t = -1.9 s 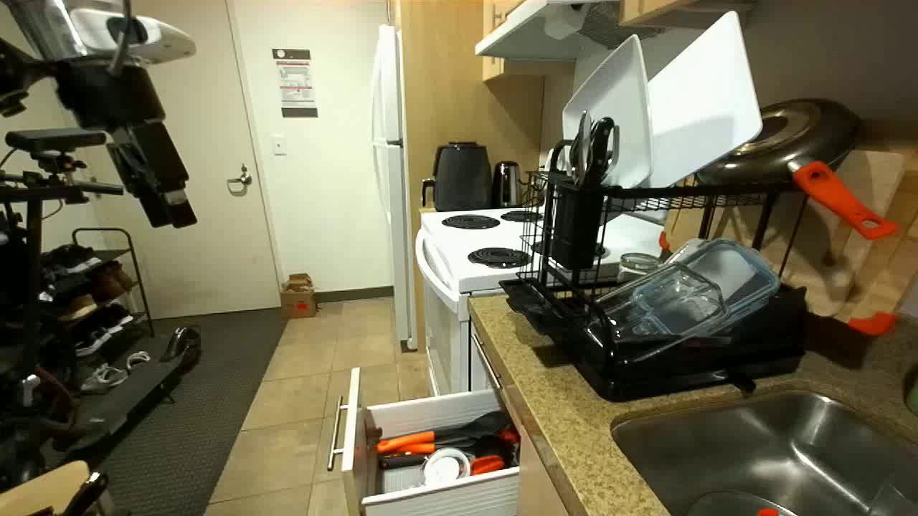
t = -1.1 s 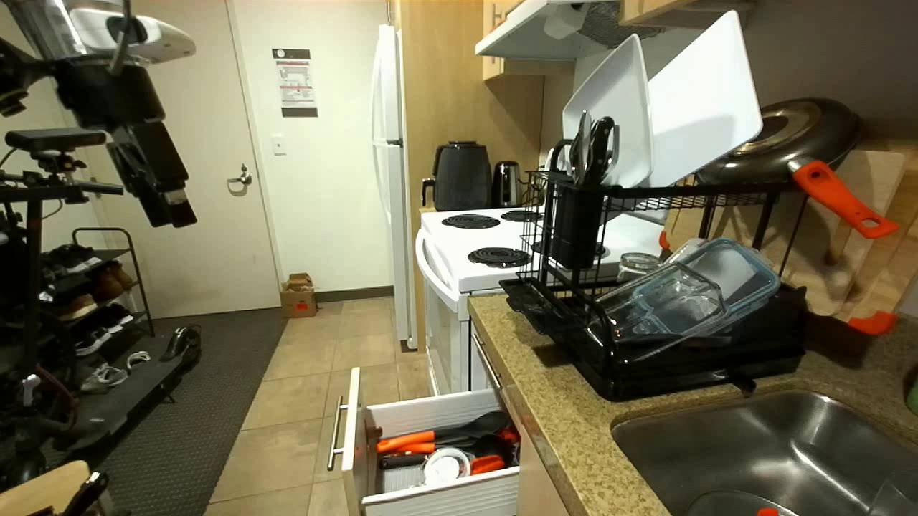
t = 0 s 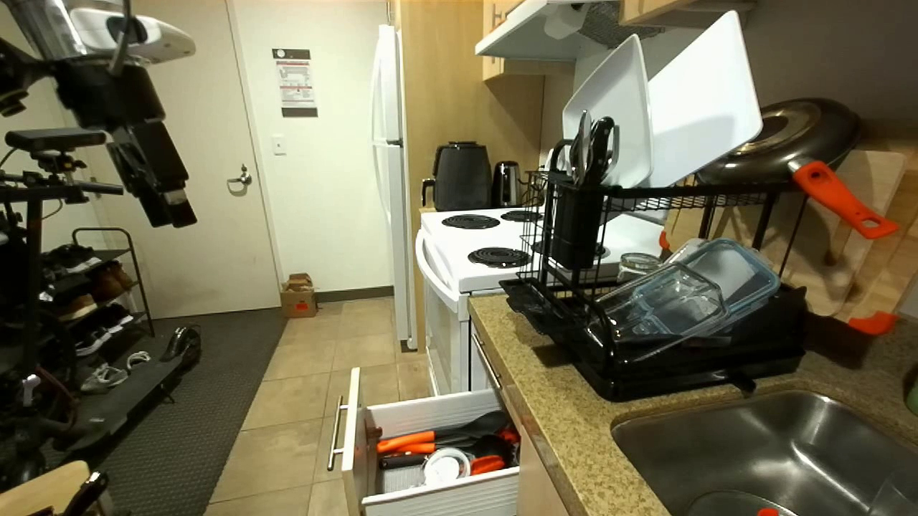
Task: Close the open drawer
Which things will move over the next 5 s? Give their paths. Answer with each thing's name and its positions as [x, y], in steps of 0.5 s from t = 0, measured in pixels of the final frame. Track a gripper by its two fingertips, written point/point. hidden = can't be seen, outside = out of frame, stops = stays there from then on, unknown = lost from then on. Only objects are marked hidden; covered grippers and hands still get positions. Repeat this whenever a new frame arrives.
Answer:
gripper: [185, 226]/[166, 226] [218, 242]/[195, 243] [257, 276]/[223, 278] [275, 322]/[236, 330] [277, 339]/[236, 356] [285, 358]/[244, 382] [310, 370]/[276, 402] [303, 381]/[270, 414] [291, 382]/[259, 416] [316, 387]/[288, 420] [324, 404]/[296, 434]

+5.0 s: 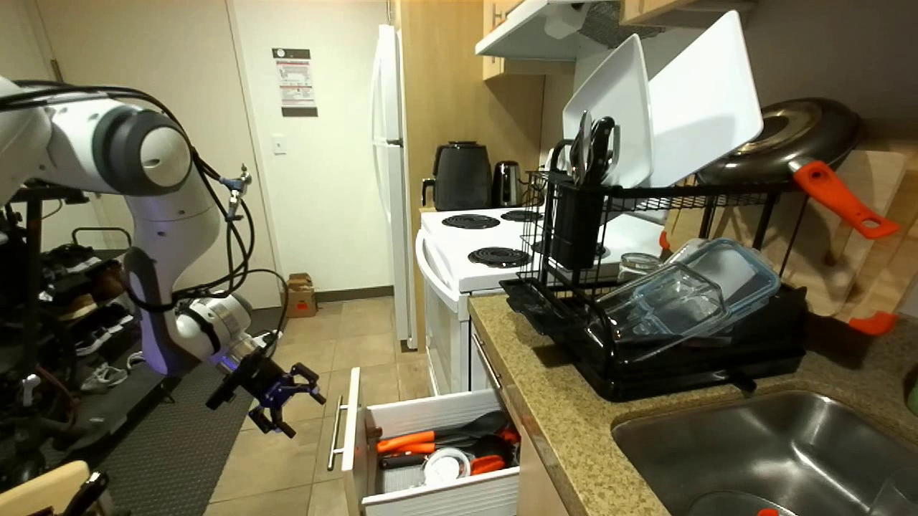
wood-fronted utensil drawer: [435, 453] [435, 453] [435, 453] [435, 453] [435, 453] [435, 453] [435, 453] [436, 453] [440, 452] [445, 451] [468, 448]
gripper: [324, 404]/[296, 434] [344, 392]/[323, 423] [343, 384]/[327, 417] [321, 386]/[311, 421] [322, 382]/[318, 417] [330, 395]/[329, 415] [327, 410]/[327, 410] [331, 409]/[330, 409] [349, 405]/[349, 406] [358, 402]/[358, 403] [381, 406]/[381, 406]

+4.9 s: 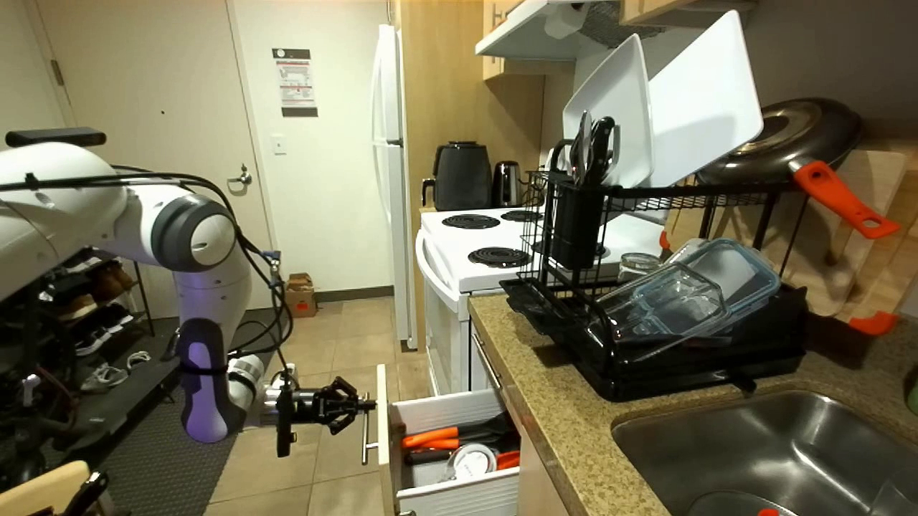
wood-fronted utensil drawer: [462, 449] [483, 446] [500, 443] [507, 442] [508, 441] [504, 442] stops
gripper: [375, 404]/[375, 405] [397, 411]/[397, 412] [416, 415]/[416, 415] [424, 413]/[424, 414] [426, 411]/[426, 411] [422, 414]/[422, 415] [362, 416]/[362, 416] [338, 421]/[338, 421] [359, 422]/[359, 423] [390, 428]/[390, 428] [401, 429]/[401, 429]

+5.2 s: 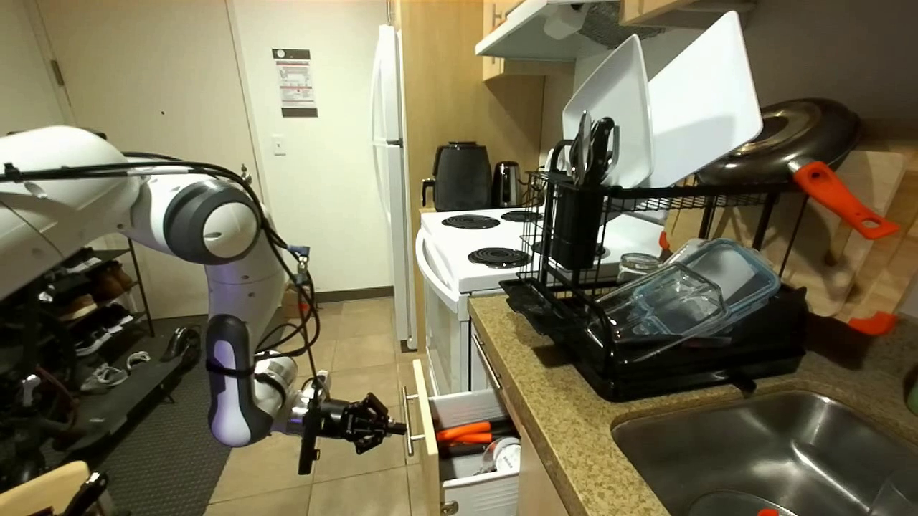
gripper: [406, 429]/[406, 429] [412, 436]/[411, 436] [417, 445]/[417, 446] [427, 441]/[427, 441] [434, 432]/[434, 433] [425, 427]/[425, 428] [417, 415]/[415, 429] [418, 416]/[416, 431] [418, 416]/[416, 431] [418, 413]/[415, 434] [418, 413]/[415, 438]

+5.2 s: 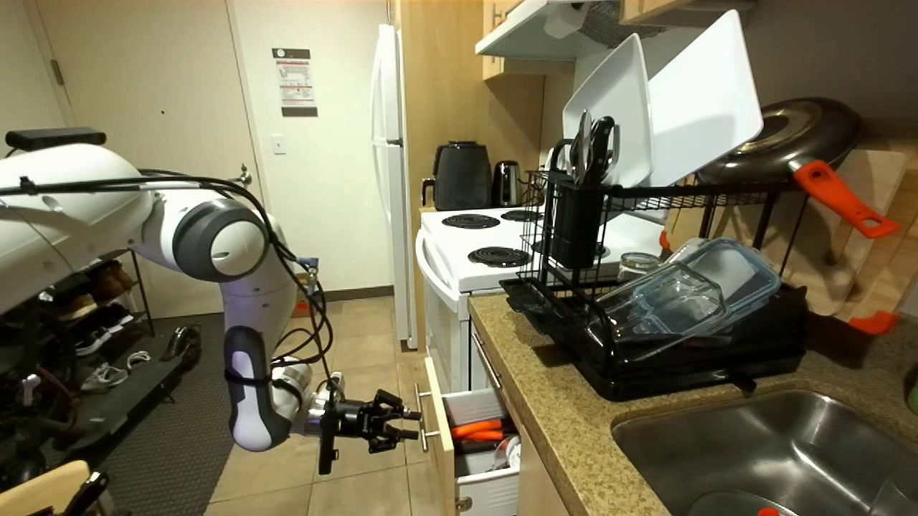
wood-fronted utensil drawer: [514, 440] [519, 440] [531, 438] [545, 435] [559, 434] [573, 432] stops
gripper: [420, 417]/[418, 434] [429, 422]/[428, 428] [441, 421]/[441, 426] [455, 419]/[455, 425] [470, 417]/[471, 423] [489, 415]/[489, 420] [492, 419]/[492, 433] [496, 432]/[494, 463] [481, 466]/[471, 497] [472, 493]/[453, 514] [479, 512]/[451, 514]

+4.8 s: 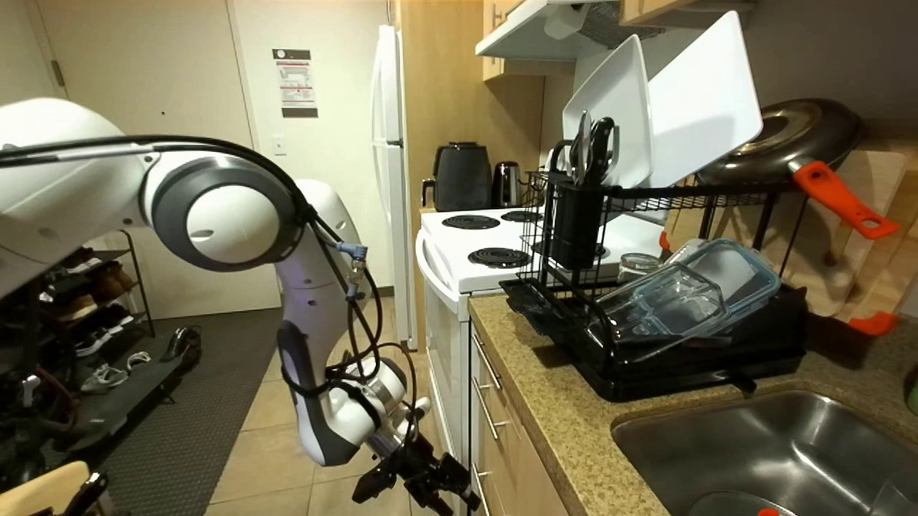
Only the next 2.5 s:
gripper: [477, 507]/outside [481, 513]/[450, 505] [492, 504]/[455, 490] [508, 496]/[463, 486] [508, 406]/[463, 412] [489, 334]/[445, 345]

